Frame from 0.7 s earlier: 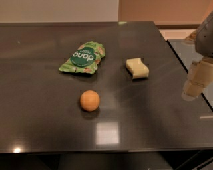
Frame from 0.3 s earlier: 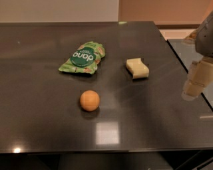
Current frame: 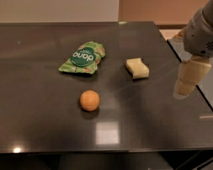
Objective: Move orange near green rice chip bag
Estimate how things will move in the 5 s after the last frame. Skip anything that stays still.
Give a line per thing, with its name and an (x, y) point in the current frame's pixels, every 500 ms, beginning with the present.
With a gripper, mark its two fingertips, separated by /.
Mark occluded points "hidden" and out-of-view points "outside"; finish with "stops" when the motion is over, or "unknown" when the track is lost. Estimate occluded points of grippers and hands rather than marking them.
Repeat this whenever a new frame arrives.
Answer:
orange: (90, 101) (90, 101) (90, 101) (90, 101) (90, 101) (90, 101) (90, 101) (90, 100) (93, 94) (97, 86) (99, 78)
robot gripper: (179, 97)/(173, 40) (157, 98)/(149, 43) (135, 102)/(128, 48) (118, 110)/(109, 58) (106, 115)/(98, 66) (98, 118)/(92, 72) (95, 119)/(87, 78) (92, 111)/(88, 87) (94, 103)/(91, 84) (97, 95)/(96, 76) (98, 87)/(98, 69)

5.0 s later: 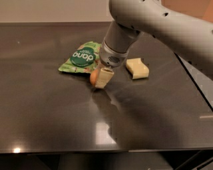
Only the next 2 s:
orange: (99, 78) (97, 76) (97, 74) stops
robot gripper: (98, 87)/(98, 69) (96, 83)/(96, 66) (96, 82)/(96, 65) (95, 83)/(96, 64) (95, 87)/(95, 59)

